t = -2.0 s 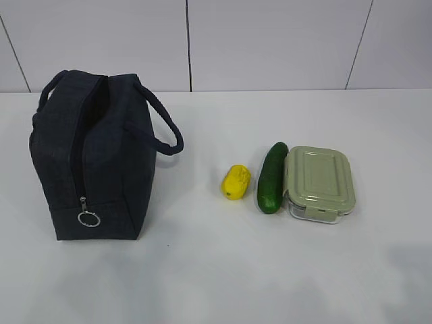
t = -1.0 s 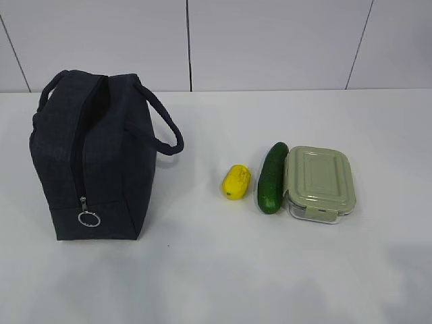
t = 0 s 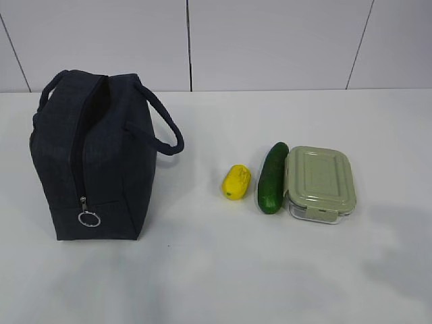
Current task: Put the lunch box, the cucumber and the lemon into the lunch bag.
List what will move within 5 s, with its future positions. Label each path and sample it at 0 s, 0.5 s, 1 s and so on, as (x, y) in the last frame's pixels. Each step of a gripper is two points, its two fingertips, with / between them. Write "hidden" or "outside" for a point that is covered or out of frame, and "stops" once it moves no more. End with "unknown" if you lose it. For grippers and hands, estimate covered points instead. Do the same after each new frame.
robot's right gripper: outside outside (426, 183)/outside (359, 161)/(380, 169) (372, 161)/(386, 173) (353, 154)/(363, 165) (351, 145)/(364, 161) (352, 149)/(372, 168) (344, 163)/(362, 184) (339, 170)/(356, 190) (338, 173)/(355, 192)

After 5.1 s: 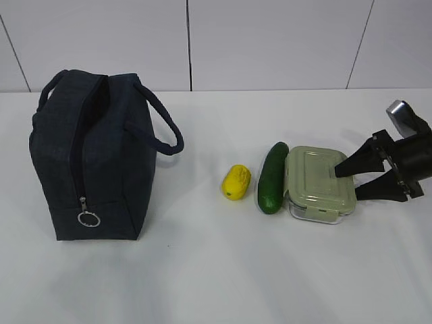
robot's right gripper: (338, 175)/(355, 194) (329, 169)/(342, 190) (326, 176)/(339, 197) (326, 178)/(339, 197) (327, 178)/(336, 192) (327, 178)/(336, 192) (327, 178)/(335, 191) (328, 178)/(335, 190) (329, 178)/(337, 190) (333, 177)/(342, 189) (336, 175)/(345, 187)

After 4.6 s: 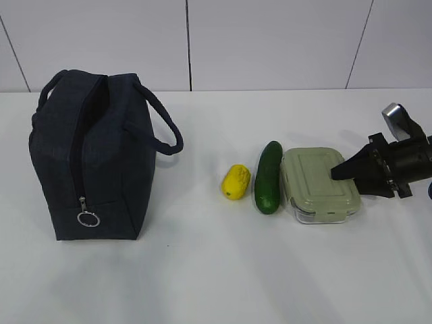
navy lunch bag: (96, 155) (96, 155) (96, 155) (96, 155) (96, 155) (96, 155) (100, 153) (122, 142) (131, 132) (133, 123) (139, 121)
green-lidded lunch box: (320, 185) (324, 176) (330, 153) (329, 127) (296, 115) (269, 108) (245, 93) (200, 58) (183, 56) (181, 70) (175, 83)
robot's left gripper: outside outside outside outside outside (22, 103)/(43, 97) (66, 123)/(70, 122) (104, 102)/(104, 102) (115, 93)/(115, 93) (126, 76)/(126, 75) (133, 70)/(133, 70)
robot's right gripper: (334, 177)/(343, 188) (337, 171)/(347, 183) (345, 143)/(355, 156) (349, 117)/(359, 132) (310, 110)/(320, 125) (278, 98)/(286, 115) (269, 84)/(277, 103) (233, 45)/(240, 68) (203, 31)/(212, 56) (205, 74)/(215, 94) (193, 93)/(203, 111)

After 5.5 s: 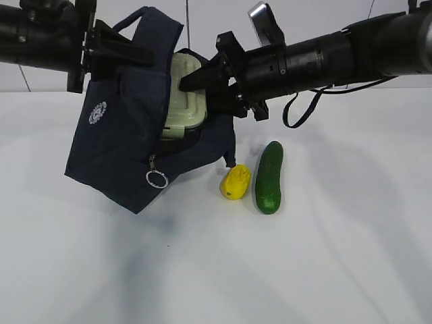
navy lunch bag: (145, 118) (145, 137) (144, 147) (142, 148) (143, 148) (144, 147) (140, 148) (130, 150) (126, 151) stops
green-lidded lunch box: (169, 97) (154, 129) (152, 141) (147, 146) (145, 156) (149, 161) (146, 161) (135, 161) (130, 161) stops
robot's left gripper: (157, 63)/(157, 63) (162, 88)/(162, 88) (163, 102)/(163, 102) (162, 102)/(162, 102) (163, 101)/(163, 101) (164, 99)/(164, 99) (153, 104)/(153, 104) (117, 111)/(117, 111) (116, 114)/(116, 114) (114, 119)/(114, 119) (114, 120)/(114, 119)
robot's right gripper: (180, 87)/(193, 104) (165, 123)/(178, 138) (164, 132)/(175, 147) (163, 134)/(175, 149) (158, 128)/(171, 146) (185, 119)/(195, 138) (225, 122)/(243, 132) (278, 141)/(304, 143) (266, 156)/(295, 162) (259, 169)/(286, 176) (254, 172)/(280, 179)

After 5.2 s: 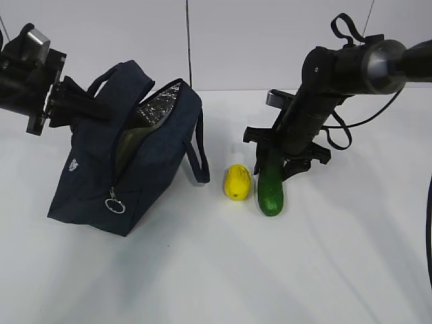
green-lidded lunch box: (127, 161) (127, 161) (127, 161) hidden hidden hidden (130, 160) (131, 160) (128, 161) (122, 162) (117, 163)
green cucumber: (271, 180) (272, 176) (238, 139) (205, 128) (177, 128) (149, 128) hidden hidden hidden hidden hidden
robot's left gripper: (114, 120)/(114, 119) (114, 120)/(114, 120) (113, 120)/(113, 120) (115, 113)/(115, 113) (118, 106)/(118, 106) (118, 105)/(118, 105) (118, 105)/(118, 105) (118, 105)/(118, 105) (117, 109)/(117, 108) (113, 122)/(113, 122) (99, 127)/(99, 127)
robot's right gripper: (255, 173)/(279, 179) (259, 175)/(278, 180) (228, 135)/(246, 143) (173, 85)/(188, 102) (142, 104)/(155, 121) (136, 108)/(152, 127) (127, 109)/(145, 130) (134, 86)/(156, 104) (205, 98)/(234, 103) (221, 108)/(251, 108) (227, 114)/(256, 113)

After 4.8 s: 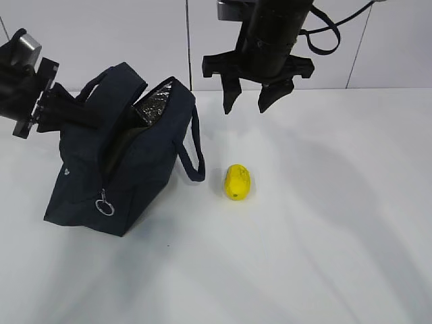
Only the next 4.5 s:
yellow lemon: (238, 182) (238, 182) (238, 182) (238, 182) (239, 181) (239, 177) (196, 140) (153, 102) (139, 103) (140, 120)
robot's left gripper: (102, 126)/(102, 126) (97, 130)/(97, 130) (97, 131)/(97, 131) (95, 134)/(95, 134) (95, 134)/(95, 134) (95, 134)/(95, 134) (90, 138)/(90, 138) (96, 127)/(96, 127) (102, 117)/(102, 117) (106, 107)/(106, 107)
robot's right gripper: (226, 111)/(256, 110) (215, 142)/(245, 144) (220, 165)/(252, 167) (222, 184)/(254, 184) (225, 187)/(254, 188) (228, 184)/(248, 184) (189, 134)/(208, 138) (130, 89)/(150, 100) (126, 100)/(145, 110) (128, 118)/(148, 129)

